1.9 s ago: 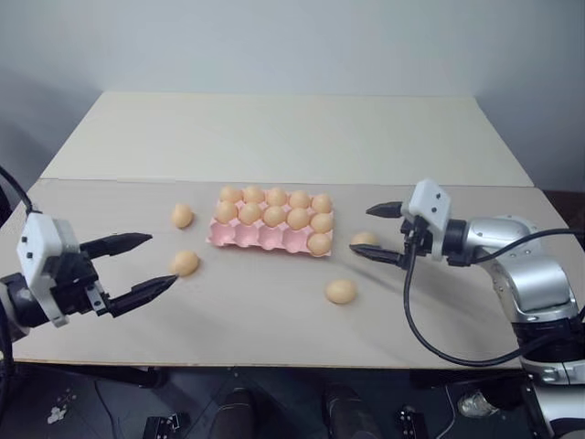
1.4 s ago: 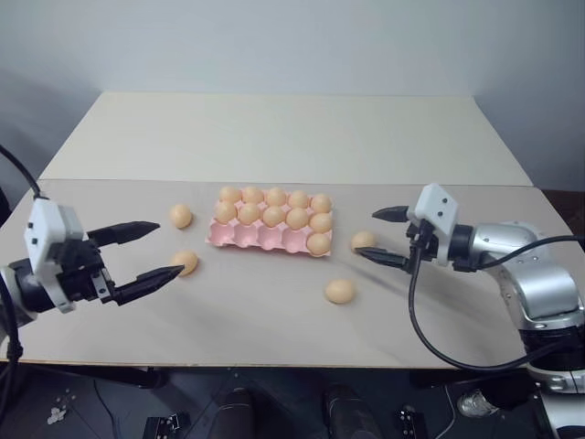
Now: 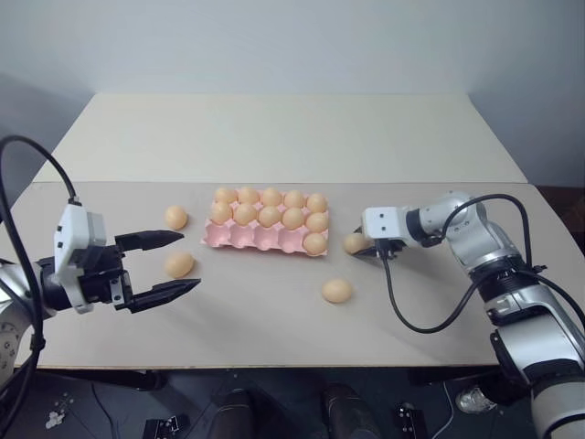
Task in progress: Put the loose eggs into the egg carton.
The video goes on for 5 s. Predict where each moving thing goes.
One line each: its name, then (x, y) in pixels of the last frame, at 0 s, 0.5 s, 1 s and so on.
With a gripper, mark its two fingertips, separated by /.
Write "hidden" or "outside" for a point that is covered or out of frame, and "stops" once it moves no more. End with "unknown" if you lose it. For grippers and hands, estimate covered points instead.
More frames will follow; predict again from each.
brown egg: (356, 243) (295, 219) (288, 231) (292, 237) (291, 237) (289, 237) (288, 237) (289, 236) (290, 236) stops
brown egg: (336, 291) (336, 291) (336, 291) (339, 291) (338, 290) (336, 290) (317, 277) (284, 245) (265, 228) (267, 230) (268, 233)
left gripper: (184, 236)/(201, 280) (152, 203)/(175, 242) (167, 209)/(186, 250) (186, 231)/(196, 277) (211, 244)/(211, 294) (217, 251)/(214, 302) (189, 249)/(193, 297) (150, 243)/(163, 288) (131, 243)/(149, 285) (145, 243)/(166, 276) (159, 242)/(183, 268)
right gripper: (354, 231)/(351, 254) (293, 207)/(292, 232) (285, 213)/(283, 242) (302, 191)/(299, 235) (323, 248)/(329, 291) (332, 276)/(338, 304) (318, 265)/(319, 286) (285, 234)/(283, 256) (266, 216)/(265, 239) (271, 217)/(271, 244) (276, 219)/(278, 249)

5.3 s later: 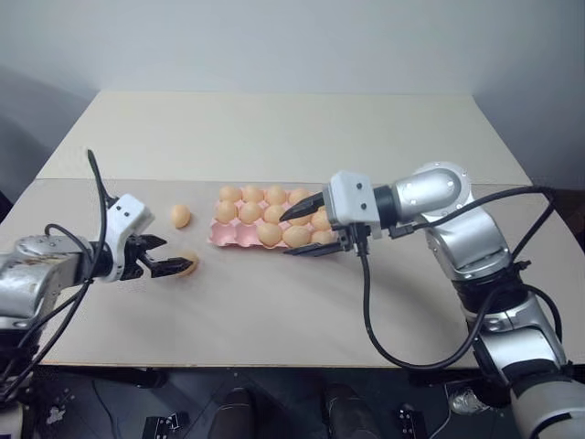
brown egg: (185, 263) (177, 258) (195, 226) (231, 214) (250, 224) (252, 229) stops
left gripper: (167, 241)/(193, 262) (173, 245)/(193, 263) (192, 215)/(210, 233) (229, 202)/(245, 221) (250, 211)/(263, 231) (234, 201)/(248, 223) (180, 194)/(201, 211) (162, 185)/(183, 194) (179, 196)/(200, 204) (183, 207)/(204, 213) (183, 199)/(201, 207)
right gripper: (279, 219)/(282, 252) (286, 219)/(288, 253) (290, 220)/(290, 253) (306, 223)/(305, 254) (329, 225)/(323, 253) (335, 226)/(327, 252) (325, 223)/(318, 251) (320, 222)/(315, 251) (322, 220)/(317, 249) stops

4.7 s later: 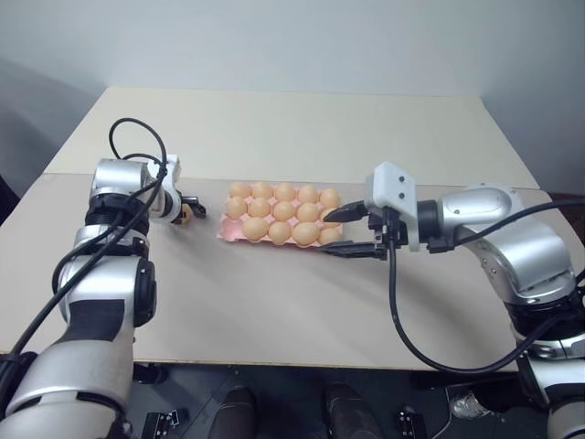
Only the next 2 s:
brown egg: (184, 213) (182, 200) (213, 200) (223, 219) (224, 226)
left gripper: (183, 209)/(204, 214) (183, 192)/(198, 202) (211, 188)/(229, 211) (222, 205)/(236, 229) (219, 203)/(233, 229)
right gripper: (323, 219)/(317, 248) (324, 217)/(318, 245) (334, 223)/(327, 251) stops

